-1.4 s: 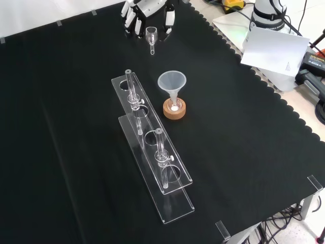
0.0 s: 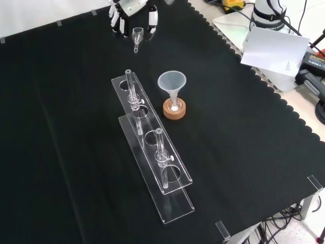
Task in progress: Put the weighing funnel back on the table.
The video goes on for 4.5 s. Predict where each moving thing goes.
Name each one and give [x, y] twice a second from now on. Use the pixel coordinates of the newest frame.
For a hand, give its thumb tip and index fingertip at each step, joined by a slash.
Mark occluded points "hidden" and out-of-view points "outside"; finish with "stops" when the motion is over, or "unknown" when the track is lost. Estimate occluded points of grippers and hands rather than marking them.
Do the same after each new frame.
clear glass weighing funnel: [137, 38] [129, 48] [124, 58] [121, 67] [119, 75] [122, 80] [121, 81] [122, 82] [123, 84] [124, 87]
five-fingered robot hand: [148, 39]/[126, 37] [140, 49]/[119, 48] [134, 59]/[114, 58] [130, 68]/[111, 67] [129, 76]/[110, 74] [131, 81]/[113, 80] [131, 81]/[112, 80] [132, 82]/[113, 81] [135, 82]/[106, 83] [138, 83]/[100, 85]

